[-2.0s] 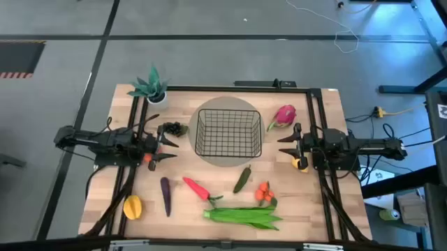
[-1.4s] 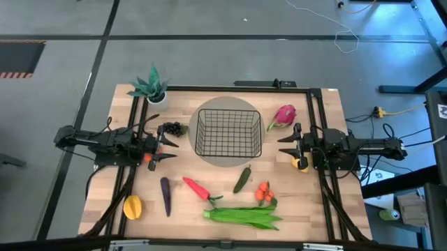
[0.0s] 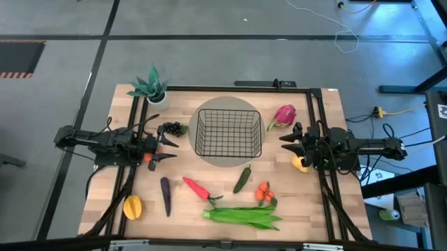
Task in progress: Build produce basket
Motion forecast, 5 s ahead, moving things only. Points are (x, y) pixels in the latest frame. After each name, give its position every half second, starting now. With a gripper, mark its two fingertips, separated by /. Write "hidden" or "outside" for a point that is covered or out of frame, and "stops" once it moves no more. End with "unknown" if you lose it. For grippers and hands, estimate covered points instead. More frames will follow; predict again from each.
dark grape bunch: (175, 129) (175, 129) (175, 129) (175, 129) (175, 129) (175, 129) (174, 129) (174, 128) (173, 128) (177, 120) (189, 100)
robot's left gripper: (179, 147)/(177, 155) (179, 147)/(177, 155) (175, 140)/(173, 148) (173, 129)/(172, 137) (170, 122)/(172, 129) (172, 124)/(175, 131) (175, 123)/(177, 130) (173, 125)/(176, 131) (173, 127)/(174, 129) (169, 124)/(169, 125) (189, 101)/(189, 101)
robot's right gripper: (281, 146)/(280, 139) (281, 146)/(279, 140) (284, 144)/(282, 137) (283, 138)/(282, 132) (284, 128)/(284, 123) stops

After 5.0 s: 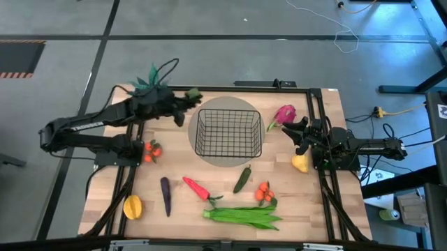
dark grape bunch: (189, 100) (219, 117) (221, 122) (221, 121) (221, 121) (224, 129) stops
robot's left gripper: (189, 101)/(189, 101) (215, 118)/(215, 119) (217, 121)/(218, 123) (218, 118)/(220, 122) (218, 118)/(220, 123) (215, 115)/(219, 121) (215, 115)/(219, 122) (200, 119)/(203, 126) (164, 137)/(169, 142) (153, 140)/(160, 144) (150, 147)/(157, 151)

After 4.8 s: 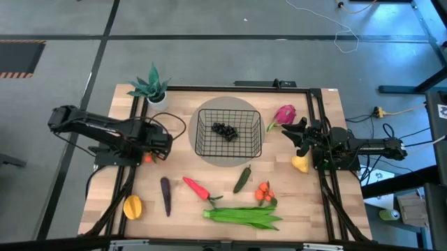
red lychee cluster: (152, 152) (150, 152) (149, 153) (150, 154) (150, 155) (150, 155) (153, 154) (160, 146) (168, 131) (173, 123) (179, 116)
robot's left gripper: (151, 146)/(158, 150) (153, 147)/(159, 151) (150, 150)/(156, 154) (145, 150)/(151, 153) (145, 150)/(152, 153) (147, 151)/(150, 153) (149, 151)/(149, 151) (155, 145)/(155, 145) (165, 132)/(165, 132) (169, 122)/(169, 122) (172, 117)/(172, 117)

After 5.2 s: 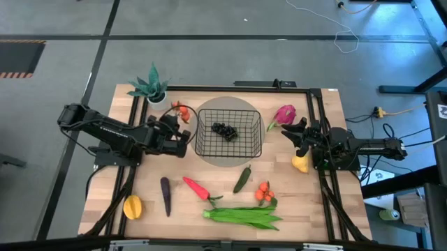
red lychee cluster: (181, 113) (195, 120) (208, 126) (218, 134) (213, 144) stops
robot's left gripper: (178, 117)/(178, 117) (193, 116)/(193, 116) (208, 130)/(208, 130) (210, 131)/(210, 132) (210, 130)/(211, 132) (210, 137)/(211, 139) (201, 150)/(201, 152) (195, 144)/(195, 146) (190, 135)/(190, 137) stops
robot's right gripper: (281, 132)/(282, 126) (281, 132)/(282, 126) (281, 132)/(282, 126) (281, 132)/(282, 126) (281, 132)/(282, 126) (281, 132)/(282, 126) (281, 132)/(282, 126) (281, 132)/(282, 126) (283, 124)/(285, 120) (289, 109)/(294, 105) (276, 120)/(281, 114)

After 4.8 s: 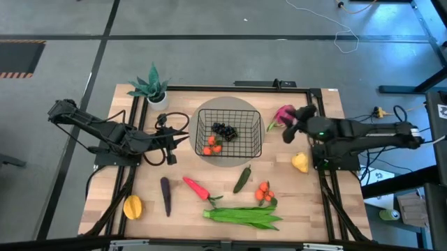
pink dragon fruit: (284, 116) (284, 116) (284, 116) (284, 116) (284, 116) (284, 115) (284, 113) (284, 112) (278, 105) (258, 122) (249, 130)
robot's right gripper: (278, 117)/(284, 112) (276, 122)/(279, 115) (274, 125)/(274, 117) (273, 129)/(272, 122) (273, 129)/(271, 123) (273, 126)/(273, 123) (282, 123)/(282, 123) (283, 101)/(283, 101) (273, 92)/(273, 92) (246, 117)/(246, 117) (245, 124)/(245, 124)

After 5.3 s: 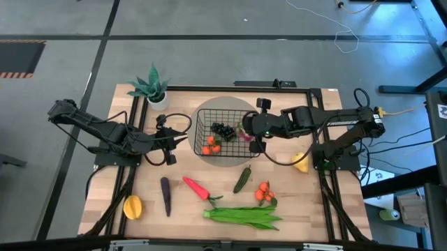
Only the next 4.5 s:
pink dragon fruit: (248, 131) (228, 144) stops
robot's right gripper: (244, 124)/(244, 123) (243, 126)/(244, 120) (267, 130)/(269, 124) (283, 151)/(285, 146) (296, 177)/(300, 173) (304, 178)/(309, 176) (305, 173)/(310, 171) (297, 170)/(302, 168) (289, 173)/(293, 172) (289, 170)/(294, 169)

